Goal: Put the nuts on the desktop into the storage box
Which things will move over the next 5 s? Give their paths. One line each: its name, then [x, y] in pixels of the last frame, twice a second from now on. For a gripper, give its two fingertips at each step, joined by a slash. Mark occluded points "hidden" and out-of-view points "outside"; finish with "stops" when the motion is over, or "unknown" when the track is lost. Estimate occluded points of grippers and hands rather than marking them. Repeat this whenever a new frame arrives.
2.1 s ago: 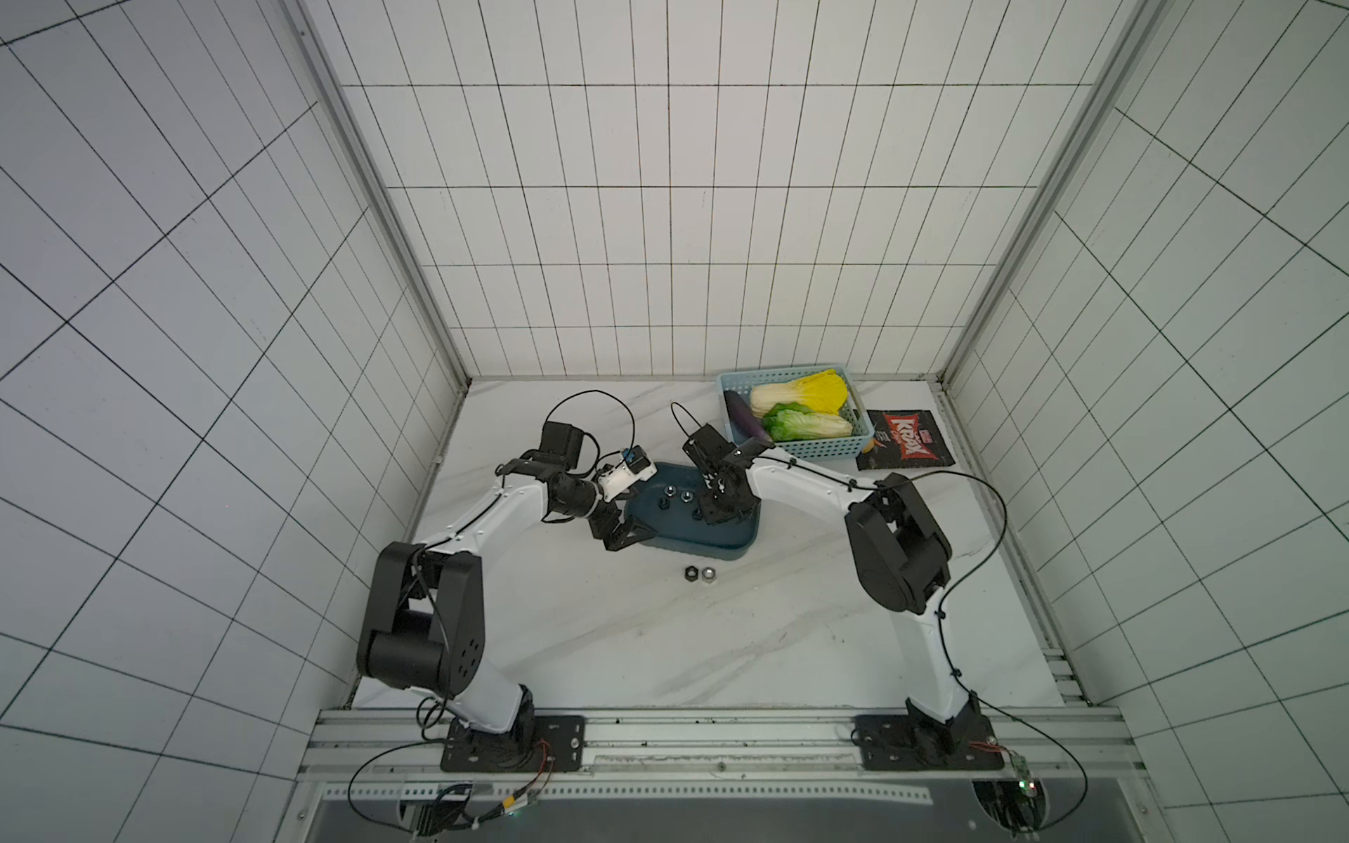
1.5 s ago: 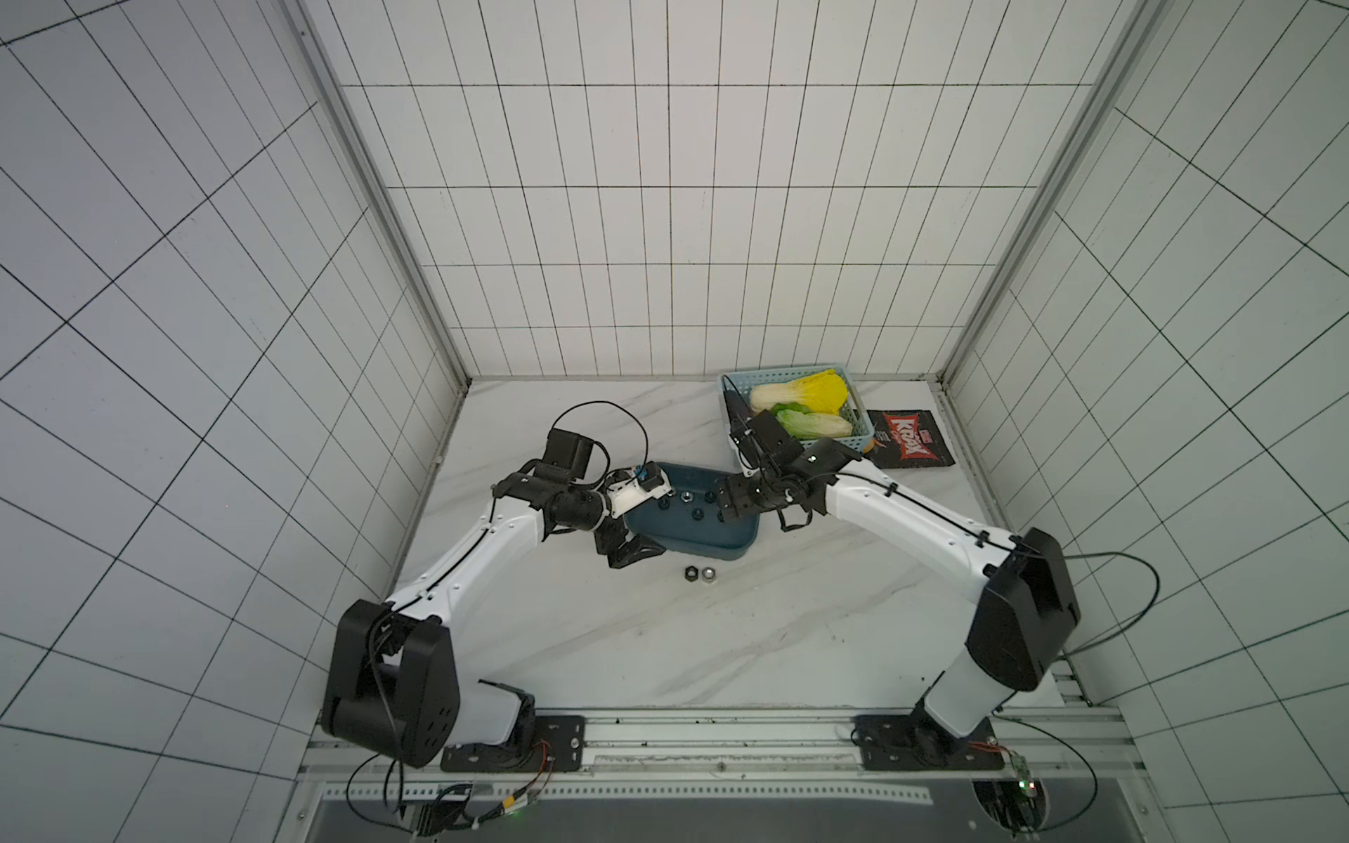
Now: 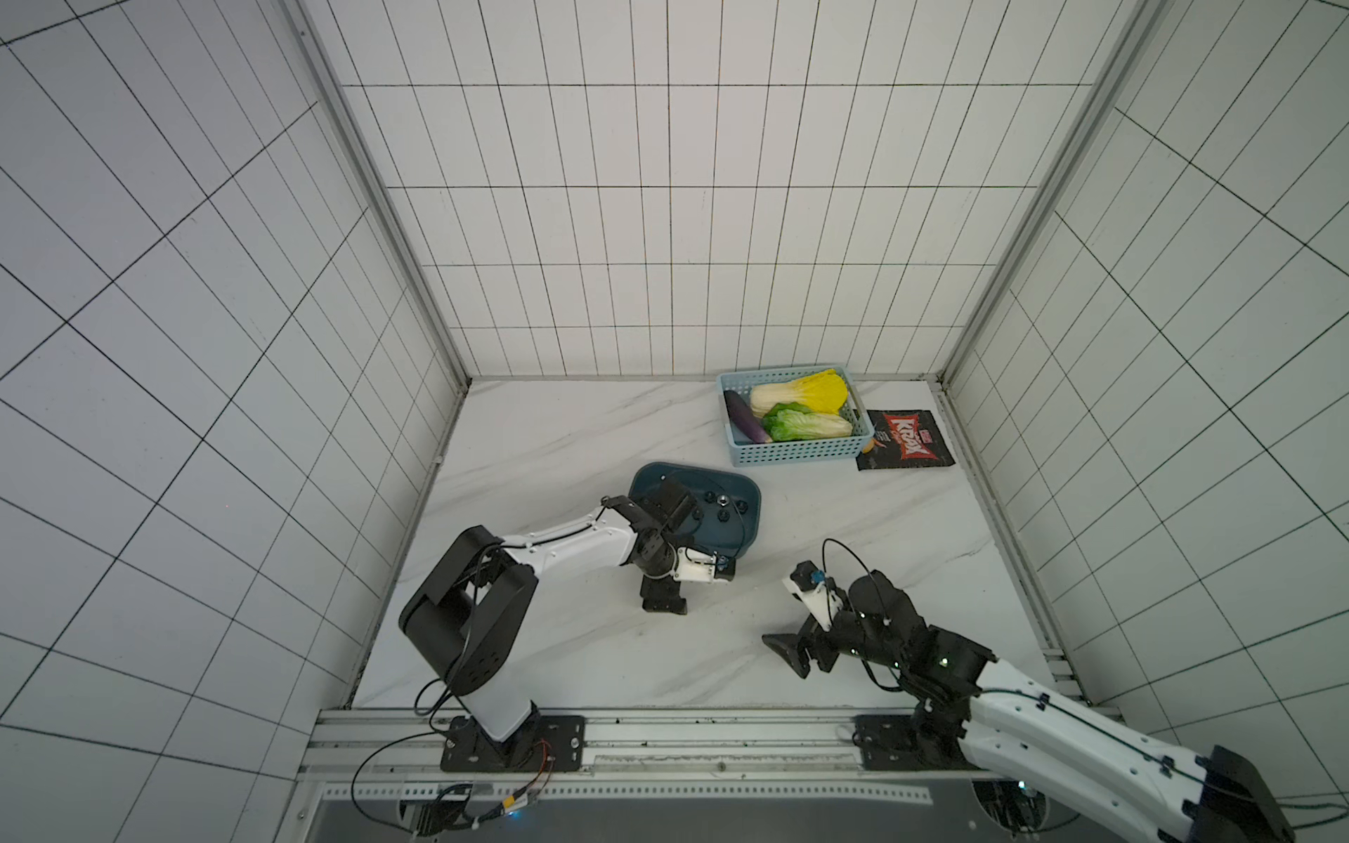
robot's left gripper: [689, 567]/[683, 612] [691, 564]/[686, 606] [691, 568]/[689, 596] [692, 574]/[690, 591] [692, 573]/[690, 594] [694, 572]/[692, 596] [694, 577]/[693, 589] [695, 570]/[695, 583] [695, 523]/[696, 536] [683, 498]/[685, 509] [676, 497]/[679, 508]
robot's right gripper: [762, 640]/[791, 597] [756, 634]/[786, 592] [756, 633]/[786, 591] [756, 635]/[786, 594] [755, 643]/[784, 600] [754, 651]/[780, 605] [753, 654]/[778, 607] [745, 637]/[770, 588] [737, 599]/[770, 555] [724, 549]/[769, 518] [715, 542]/[762, 515]

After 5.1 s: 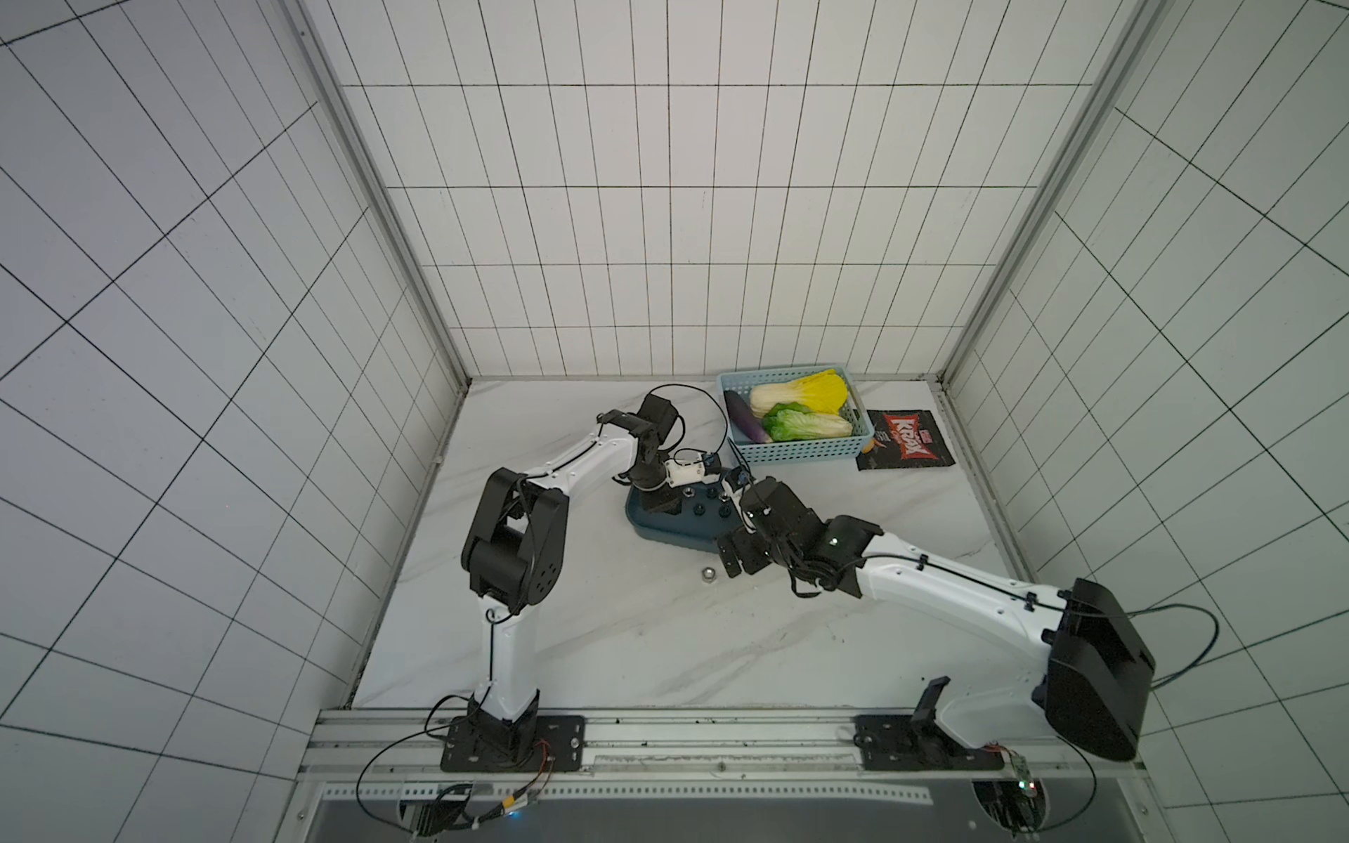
robot's left gripper: [675, 501]/[678, 512] [674, 508]/[677, 518] [672, 504]/[678, 525] [674, 490]/[683, 518] [676, 468]/[685, 503] [650, 457]/[670, 505] [622, 484]/[647, 524] [632, 528]/[647, 572] [636, 551]/[646, 600] stops
robot's right gripper: [716, 544]/[763, 517] [717, 546]/[764, 520] [717, 548]/[764, 521] [720, 552]/[767, 525] [730, 538]/[779, 512] [758, 533]/[811, 506] [740, 553]/[793, 541] [716, 558]/[770, 560] [700, 570]/[744, 566] [699, 579]/[729, 571] [698, 575]/[716, 569]

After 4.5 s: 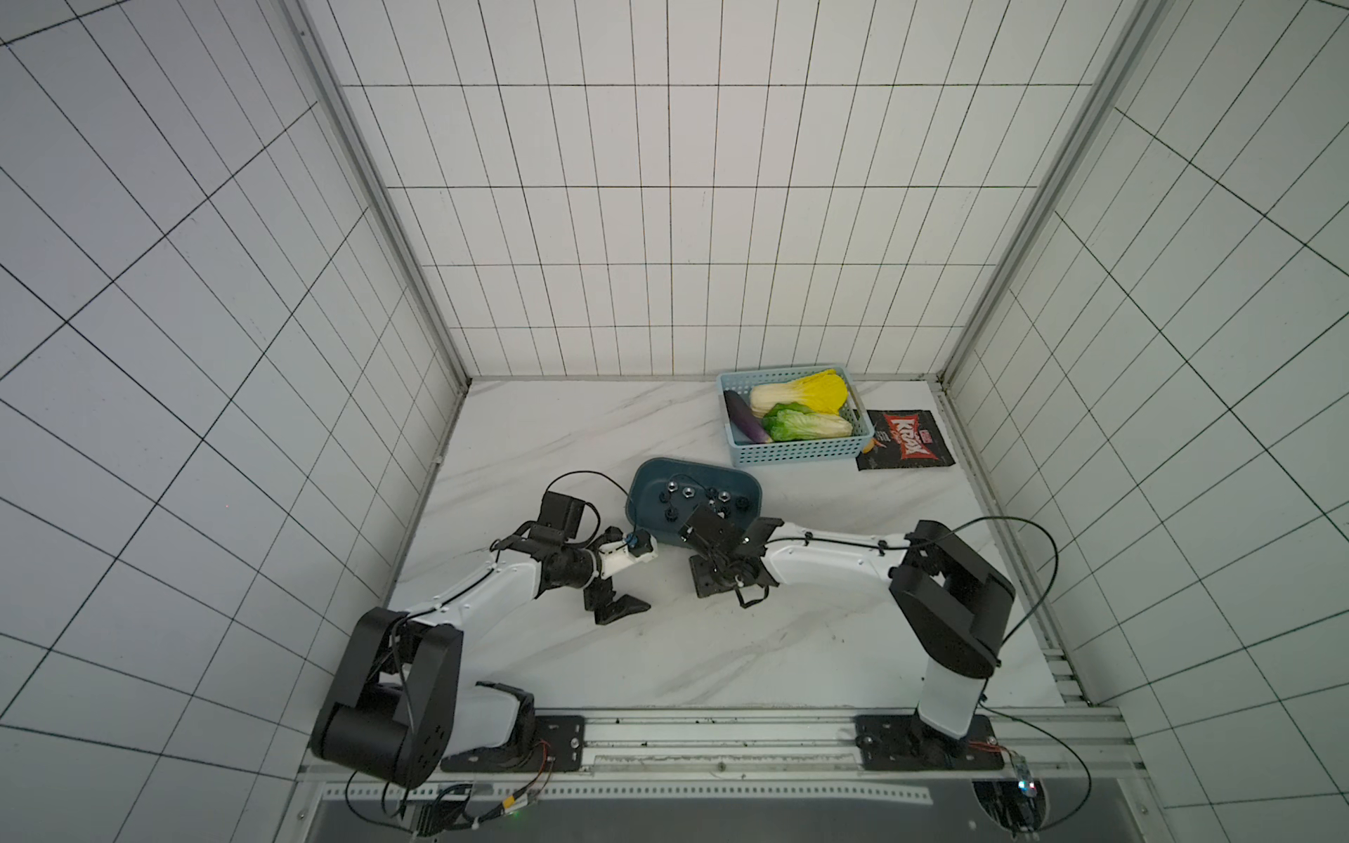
robot's left gripper: [639, 556]/[647, 607] [639, 558]/[647, 609] [639, 558]/[647, 609] [639, 558]/[647, 610] [639, 558]/[647, 610] [639, 548]/[646, 599] [638, 509]/[645, 562] [643, 487]/[654, 536] stops
robot's right gripper: [698, 579]/[728, 571] [698, 575]/[716, 570] [703, 576]/[715, 573] [701, 577]/[718, 572] [702, 577]/[716, 572] [702, 565]/[716, 561] [698, 533]/[712, 530] [711, 496]/[725, 494] [707, 502]/[720, 500] [699, 513]/[711, 512] [699, 522]/[712, 520]

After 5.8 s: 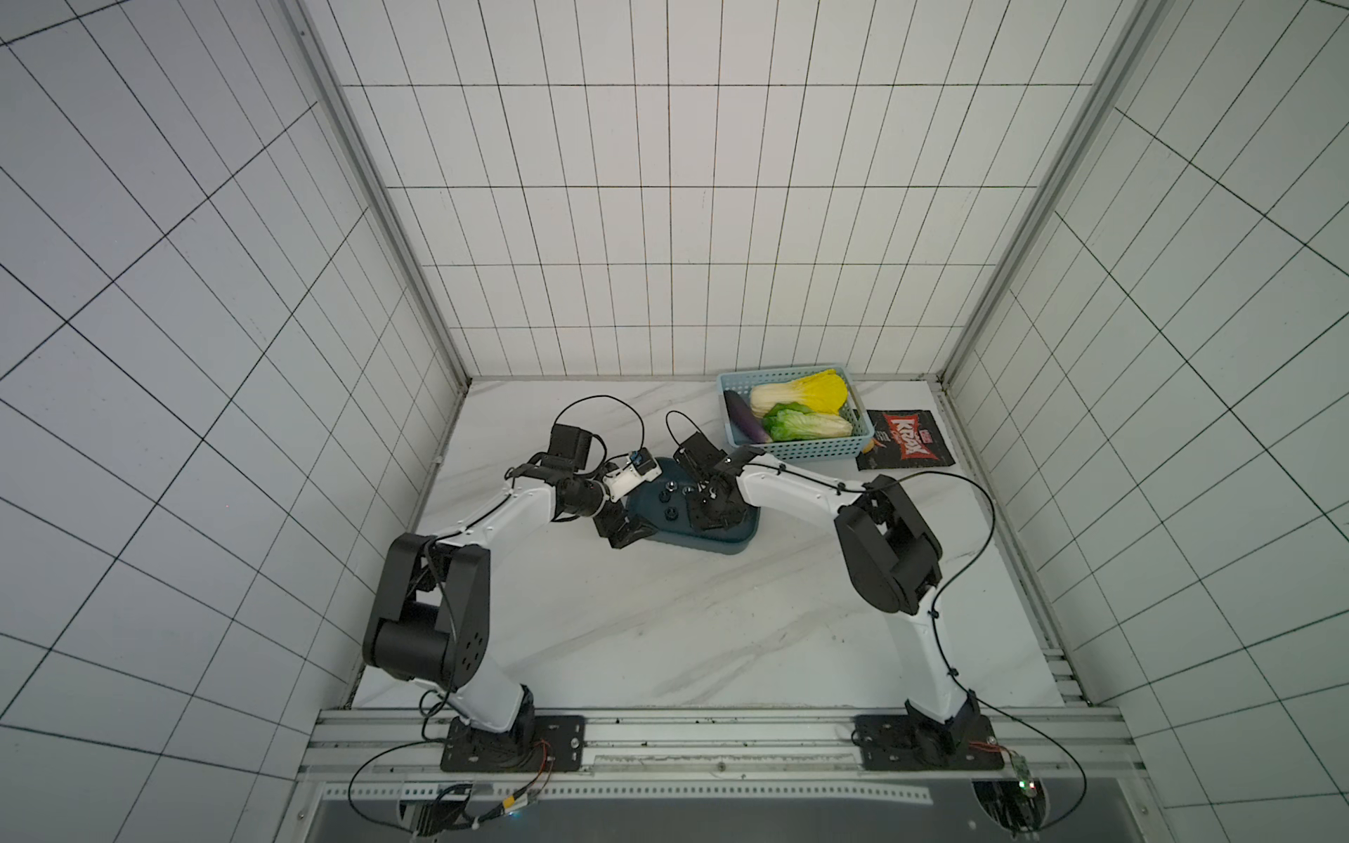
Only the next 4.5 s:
robot's left gripper: [637, 492]/[656, 530] [633, 493]/[653, 531] [605, 472]/[630, 510] [563, 443]/[607, 465] [554, 477]/[599, 490] [555, 491]/[599, 507] [551, 478]/[598, 491] [529, 475]/[576, 476] stops
robot's right gripper: [700, 521]/[719, 518] [692, 524]/[732, 518] [692, 473]/[744, 469] [782, 479]/[840, 462] [844, 533]/[906, 519] [877, 516]/[939, 518] [894, 505]/[949, 514] [880, 487]/[930, 492] stops

